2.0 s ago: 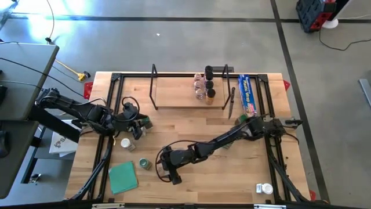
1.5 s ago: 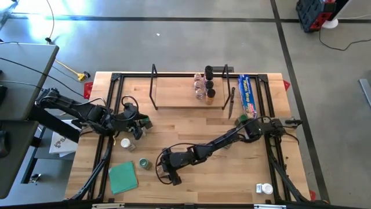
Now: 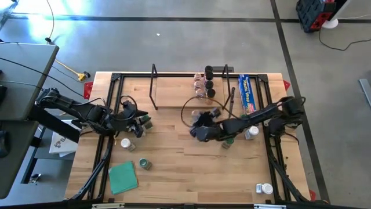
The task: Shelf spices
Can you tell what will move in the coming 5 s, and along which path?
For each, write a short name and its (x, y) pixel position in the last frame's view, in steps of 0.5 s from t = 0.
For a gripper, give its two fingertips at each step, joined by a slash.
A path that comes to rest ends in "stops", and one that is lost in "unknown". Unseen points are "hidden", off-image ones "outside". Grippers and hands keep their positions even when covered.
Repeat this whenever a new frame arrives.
pink-lidded spice jar: (196, 117) (199, 102) (200, 101) stops
robot's right gripper: (193, 116)/(197, 112) (197, 101)/(202, 98) (195, 100)/(201, 97) (195, 100)/(202, 97) (193, 100)/(200, 97) (191, 107)/(193, 105) (194, 102)/(194, 102) (195, 99)/(195, 99) (194, 98)/(194, 98) (200, 97)/(200, 97) (203, 123)/(203, 123)

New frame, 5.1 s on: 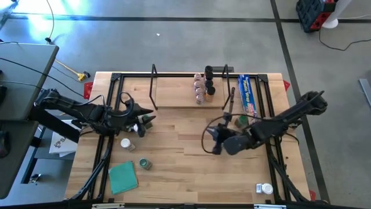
green-lidded spice jar: hidden (228, 142) hidden hidden hidden hidden hidden hidden (186, 80) stops
robot's left gripper: (154, 111)/(156, 116) (166, 114)/(168, 119) (168, 115)/(169, 120) (168, 118)/(169, 123) (168, 119)/(169, 125) (166, 119)/(167, 124) (161, 115)/(162, 120) (160, 115)/(162, 120) (160, 114)/(162, 120) (161, 110)/(163, 114) (176, 88)/(177, 90)
robot's right gripper: (206, 128)/(206, 127) (233, 149)/(235, 139) (235, 148)/(238, 137) (237, 146)/(240, 134) (226, 147)/(231, 136) (218, 145)/(220, 138) (182, 99)/(183, 92) (190, 83)/(192, 78) (188, 83)/(189, 75) (192, 80)/(194, 71) (199, 110)/(198, 100)

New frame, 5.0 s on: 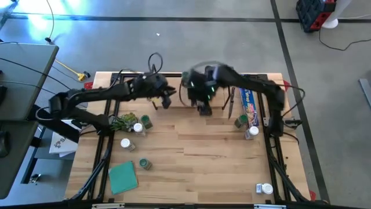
robot's left gripper: (176, 88)/(177, 90) (179, 79)/(179, 79) (181, 79)/(181, 79) (182, 83)/(182, 83) (185, 89)/(185, 89) (188, 83)/(188, 83) (187, 80)/(187, 80) (190, 80)/(190, 80) (181, 77)/(181, 77) (183, 78)/(183, 78) (170, 84)/(170, 84)
robot's right gripper: (199, 110)/(198, 100) (203, 134)/(206, 123) (203, 138)/(207, 127) (203, 138)/(207, 127) (203, 138)/(207, 127) (203, 138)/(207, 127) (203, 138)/(207, 127) (203, 138)/(207, 127) (203, 138)/(207, 127) (203, 138)/(207, 128) (193, 144)/(195, 133)

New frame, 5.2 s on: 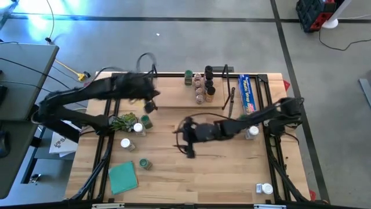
green-lidded spice jar: (146, 164) (146, 164) (146, 164) (146, 164) (145, 164) (155, 146) (171, 117) (185, 93) (188, 87) stops
robot's left gripper: (159, 93)/(159, 93) (144, 106)/(144, 106) stops
robot's right gripper: (174, 146)/(174, 134) (148, 167)/(143, 156) (146, 171)/(139, 162) (144, 169)/(137, 159) (143, 170)/(137, 160) (141, 167)/(138, 160) (159, 121)/(159, 113) (180, 95)/(183, 88) (183, 88)/(186, 81) (183, 88)/(187, 79) (186, 89)/(189, 81)

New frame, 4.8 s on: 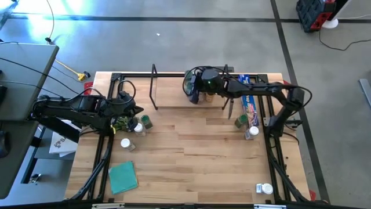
robot's right gripper: (183, 88)/(187, 78) (190, 81)/(190, 80) (190, 81)/(190, 81) (188, 82)/(188, 82) (188, 98)/(188, 98) (190, 91)/(190, 91) (189, 90)/(189, 90) (192, 90)/(192, 90) (193, 88)/(193, 88) (192, 87)/(192, 87) (190, 89)/(190, 89)

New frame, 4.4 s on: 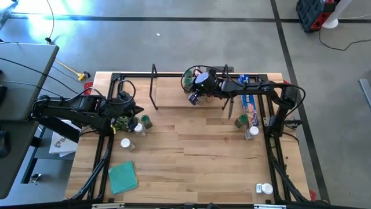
robot's left gripper: (144, 109)/(144, 109) (144, 109)/(144, 109) (144, 109)/(144, 109) (144, 109)/(144, 109) (144, 109)/(144, 109) (144, 109)/(144, 109) (144, 109)/(144, 109) (144, 108)/(144, 108) (146, 108)/(147, 110) (143, 111)/(147, 121) (145, 115)/(148, 125)
robot's right gripper: (192, 88)/(192, 88) (191, 87)/(191, 87) (187, 94)/(187, 94) (190, 90)/(190, 90) (189, 91)/(189, 91) (188, 87)/(188, 87) (192, 90)/(192, 90) (200, 122)/(200, 122) (193, 131)/(193, 131) stops

